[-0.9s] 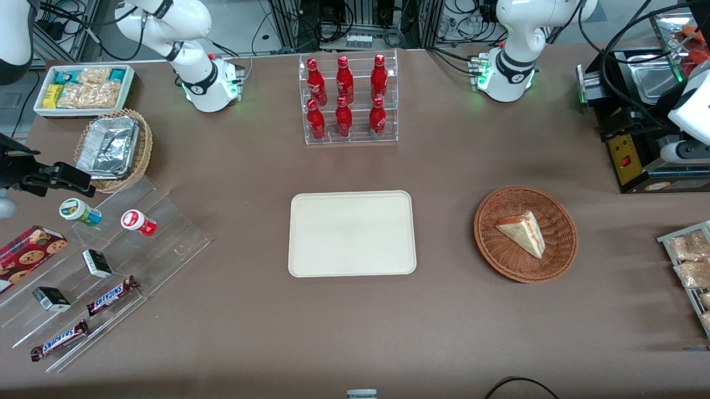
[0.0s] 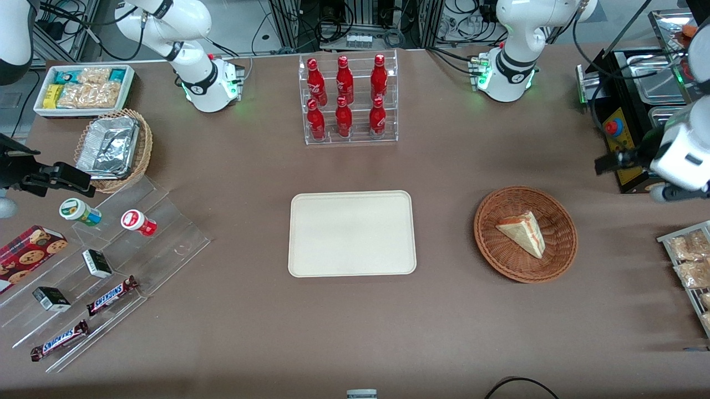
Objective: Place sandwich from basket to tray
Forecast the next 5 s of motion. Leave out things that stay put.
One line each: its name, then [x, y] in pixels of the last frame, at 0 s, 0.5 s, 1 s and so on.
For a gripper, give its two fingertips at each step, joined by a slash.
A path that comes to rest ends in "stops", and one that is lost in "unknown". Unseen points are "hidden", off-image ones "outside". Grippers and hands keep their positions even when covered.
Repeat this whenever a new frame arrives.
triangular sandwich: [524, 233] [524, 233] [524, 233] [524, 233] [524, 233] [523, 230] [523, 226] [521, 221] [481, 215] [429, 221] [375, 229]
gripper: [599, 169]/[643, 162] [582, 205]/[614, 184] [565, 226]/[590, 203] [536, 232]/[558, 210] [525, 232]/[546, 212] [520, 232]/[540, 212] [516, 232]/[525, 223] [519, 212]/[525, 208] [477, 193]/[482, 191] [402, 203]/[407, 203] [365, 214]/[369, 214]

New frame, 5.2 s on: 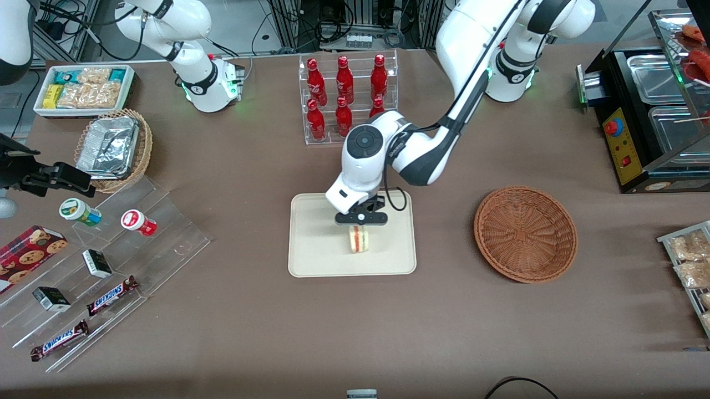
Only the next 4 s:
gripper: [357, 215]/[361, 215] [347, 216]/[352, 216] [349, 218]/[353, 218] [342, 219]/[365, 218] [372, 204]/[408, 198] [474, 176]/[515, 162] [558, 150]/[603, 142] [611, 123]/[657, 120] [595, 128]/[641, 127]

